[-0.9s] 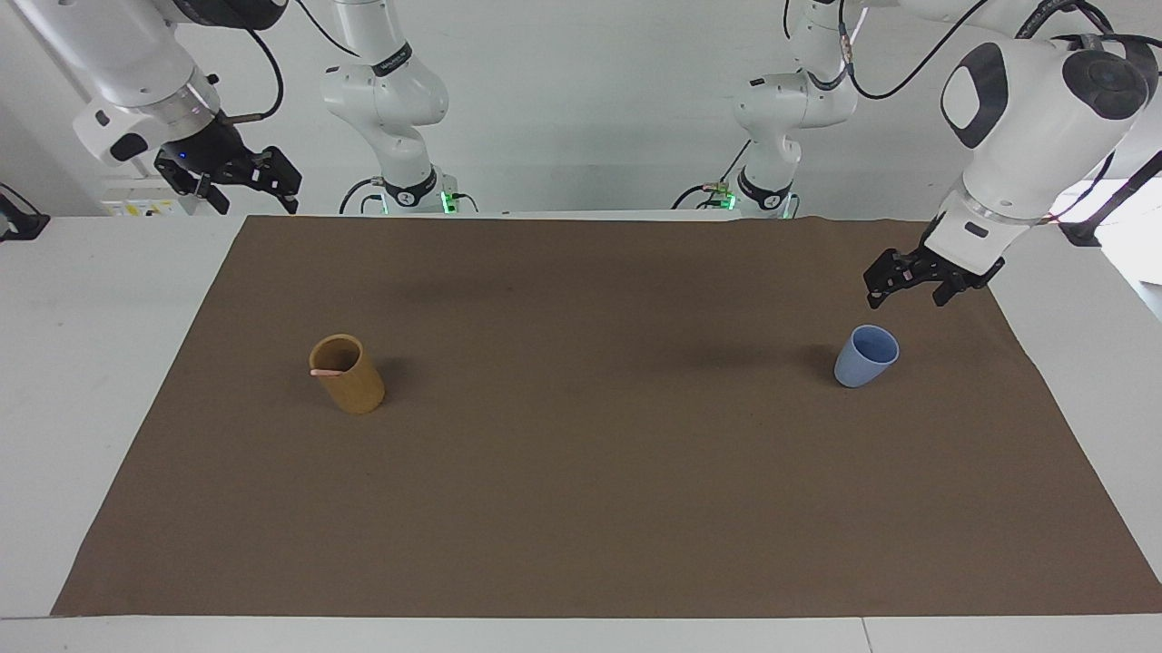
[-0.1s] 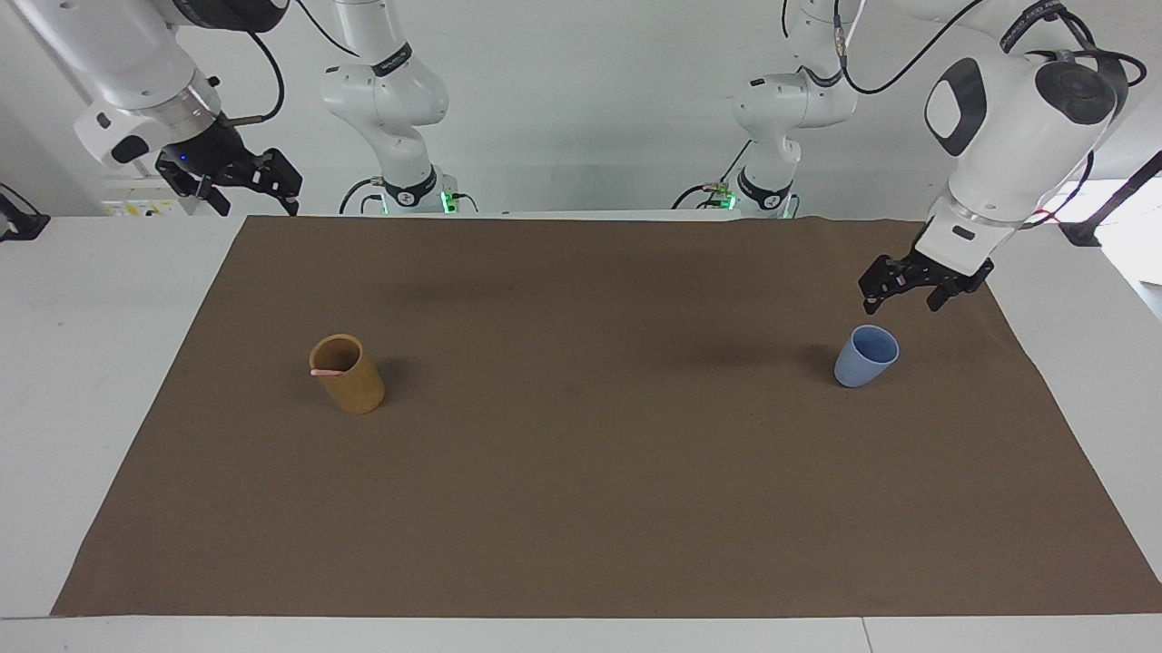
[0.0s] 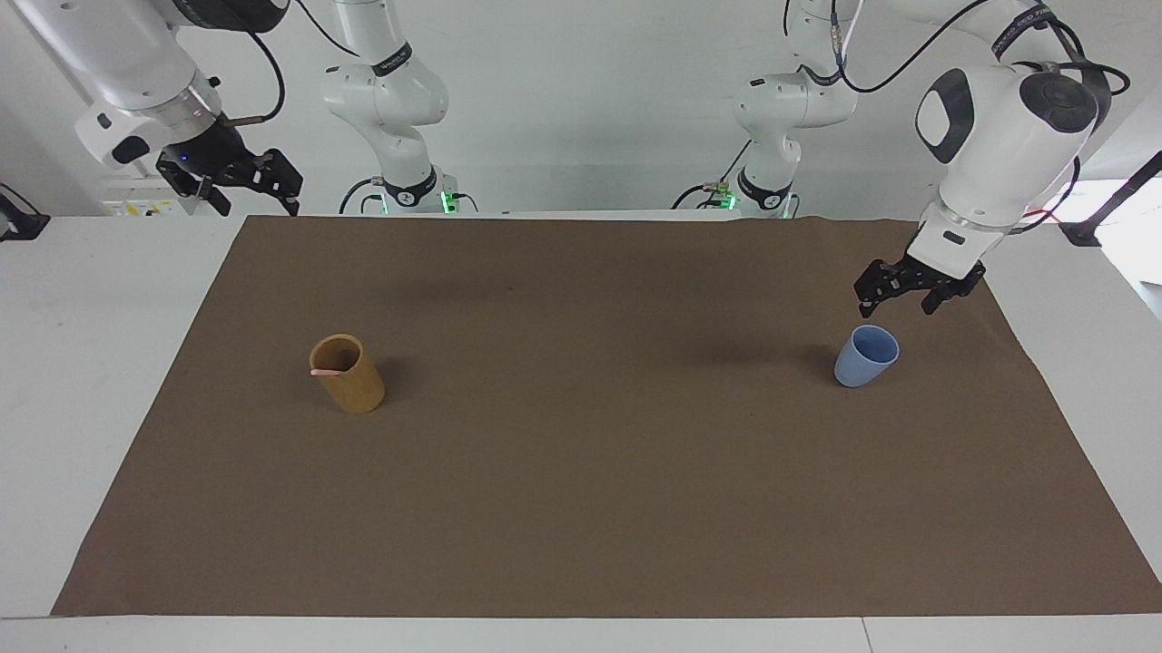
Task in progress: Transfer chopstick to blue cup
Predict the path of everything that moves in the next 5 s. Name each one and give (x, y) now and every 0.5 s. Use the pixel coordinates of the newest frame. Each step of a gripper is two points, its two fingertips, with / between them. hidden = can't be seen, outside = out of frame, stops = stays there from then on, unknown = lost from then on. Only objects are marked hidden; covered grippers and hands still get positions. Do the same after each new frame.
blue cup: (866, 355) (866, 355) (866, 355) (867, 350) (823, 338) (690, 317) (621, 325) (609, 331) stops
pink chopstick: (336, 374) (336, 374) (336, 374) (336, 374) (336, 374) (336, 374) (336, 374) (335, 372) (321, 321) (368, 237) (520, 214)
robot's left gripper: (867, 314)/(925, 310) (905, 336)/(956, 333) (883, 338)/(927, 336) (895, 339)/(898, 339) (883, 324)/(885, 324) (707, 297)/(710, 297) (632, 313)/(635, 313) (610, 322)/(629, 317) (631, 316)/(678, 302) (875, 319)/(930, 314) (899, 313)/(955, 309)
robot's right gripper: (229, 211)/(293, 211) (230, 209)/(293, 210) (259, 267)/(322, 263) (282, 331)/(342, 326) (283, 370)/(342, 363) (299, 382)/(345, 374) (300, 388)/(335, 381) (316, 388)/(324, 387) (292, 347)/(298, 345) (348, 227)/(355, 225) (531, 223)/(537, 221)

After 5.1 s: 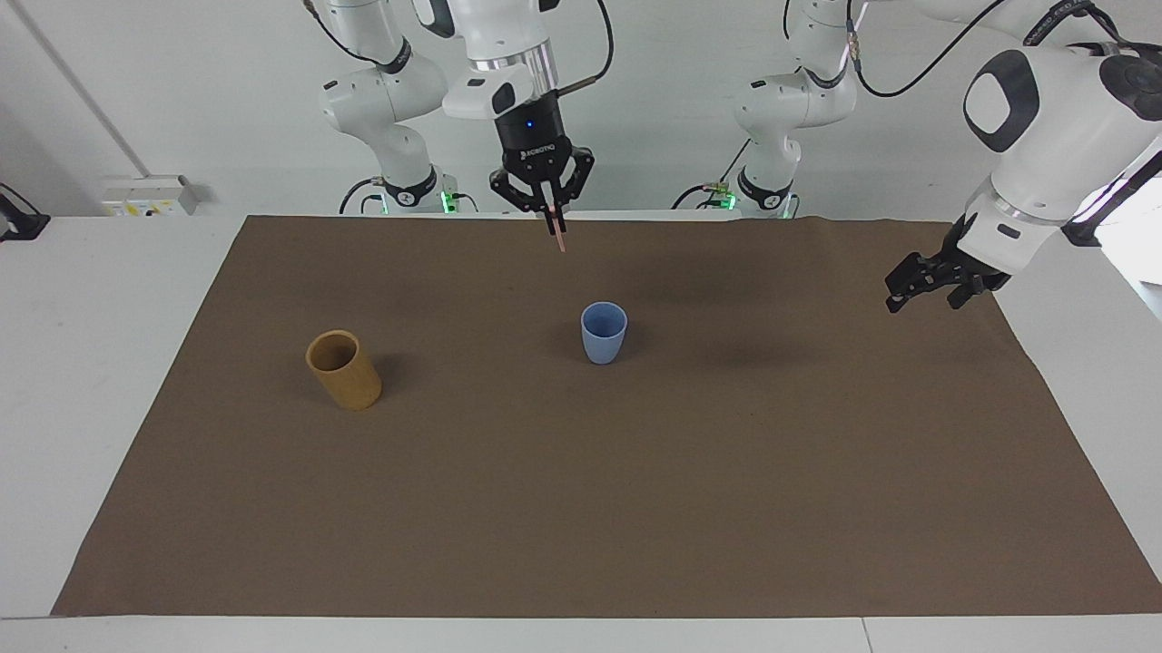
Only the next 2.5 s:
pink chopstick: (554, 218) (580, 253) (600, 294) (605, 327) stops
robot's right gripper: (554, 233)/(559, 232) (591, 278)/(596, 277) (604, 308)/(610, 306) (541, 294)/(600, 283) (308, 210)/(379, 215) (229, 183)/(296, 186)

